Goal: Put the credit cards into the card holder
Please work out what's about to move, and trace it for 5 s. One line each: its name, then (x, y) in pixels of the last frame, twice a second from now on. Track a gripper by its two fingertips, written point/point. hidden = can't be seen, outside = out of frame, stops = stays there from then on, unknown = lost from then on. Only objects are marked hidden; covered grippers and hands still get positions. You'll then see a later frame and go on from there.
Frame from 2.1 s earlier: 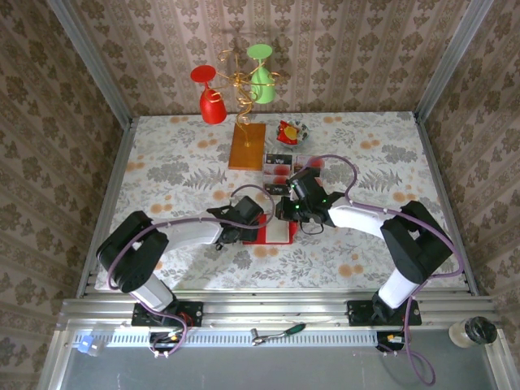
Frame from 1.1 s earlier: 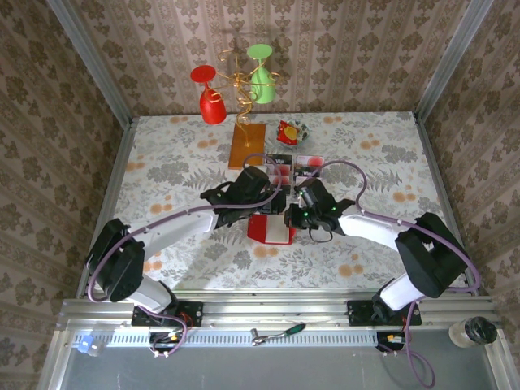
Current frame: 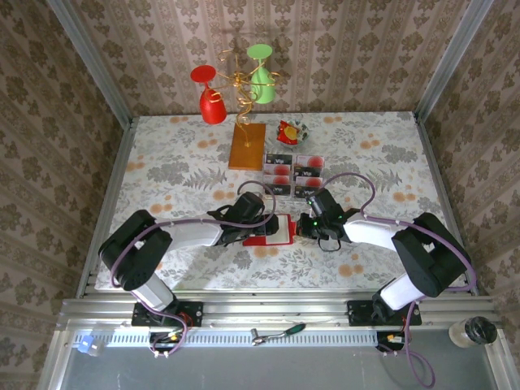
robot's left gripper: (253, 224)/(273, 223) (256, 219)/(276, 217) (255, 225)/(275, 223) (251, 222)/(272, 221) (251, 222)/(272, 221) (248, 225)/(269, 225) (248, 224)/(269, 225) (247, 224)/(265, 226) stops
robot's right gripper: (298, 229)/(299, 229) (297, 228)/(298, 228) (296, 227)/(297, 227) (297, 224)/(298, 224) (287, 215)/(287, 215) (278, 216)/(278, 216) (274, 218)/(274, 218) (271, 218)/(271, 218) (270, 210)/(280, 213) (269, 212)/(278, 214) (263, 212)/(271, 215)

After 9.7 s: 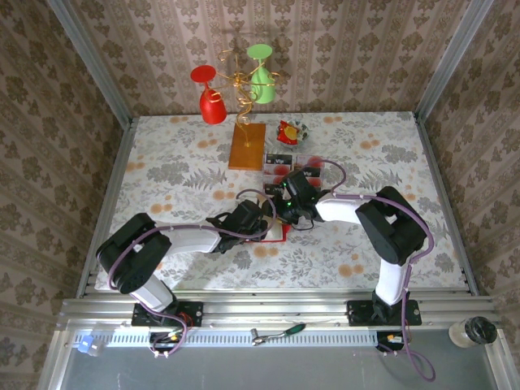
robot's left gripper: (247, 224)/(262, 226) (247, 225)/(262, 227) (238, 216)/(255, 217) (215, 209)/(232, 207) (211, 211)/(229, 208) (212, 214)/(230, 211) (211, 218)/(232, 215) (215, 223)/(240, 221) (212, 228)/(237, 228) stops
robot's right gripper: (262, 213)/(271, 217) (261, 210)/(270, 214) (258, 210)/(269, 215) (241, 213)/(254, 220) (238, 217)/(250, 224) (246, 217)/(252, 220) (249, 221)/(250, 221) (249, 221)/(250, 222) (254, 210)/(255, 210) (287, 218)/(288, 219) (293, 222)/(295, 223)

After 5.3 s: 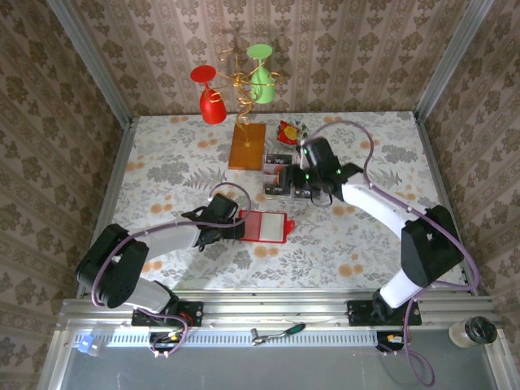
robot's right gripper: (281, 178)/(295, 180) (272, 181)/(284, 175) (272, 186)/(282, 178) (275, 187)/(282, 180) (278, 190)/(282, 185) (277, 190)/(281, 185) (275, 187)/(279, 181) (273, 184)/(279, 176) (274, 186)/(278, 179) (276, 186)/(278, 183) (275, 184)/(275, 184)

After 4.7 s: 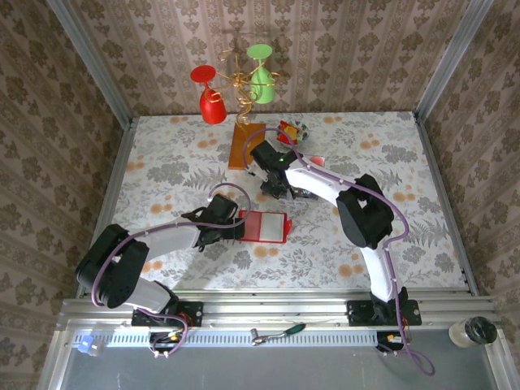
black VIP credit card: (274, 190) (272, 190) (271, 189) (270, 187) (265, 195) (260, 210) (260, 217) (259, 223) stops
robot's right gripper: (276, 184)/(277, 184) (275, 184)/(275, 184) (274, 187)/(274, 187) (270, 178)/(270, 177) (271, 195)/(272, 195) (264, 211)/(265, 211) (266, 219)/(266, 219) stops

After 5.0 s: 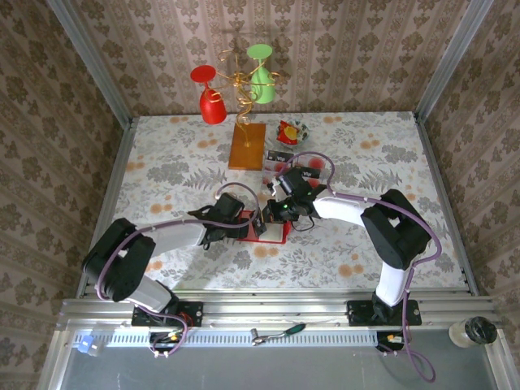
black VIP credit card: (258, 223) (268, 221) (271, 214) (269, 211) (267, 213) (267, 215) (266, 218) (266, 221) (266, 222) stops
robot's right gripper: (263, 219)/(264, 219) (276, 215)/(277, 215) (277, 213)/(277, 214) (274, 211)/(274, 211) (274, 214)/(274, 214) (273, 216)/(273, 216) (273, 219)/(274, 219) (274, 222)/(274, 222) (273, 223)/(274, 223) (276, 227)/(276, 227) (275, 227)/(276, 228)

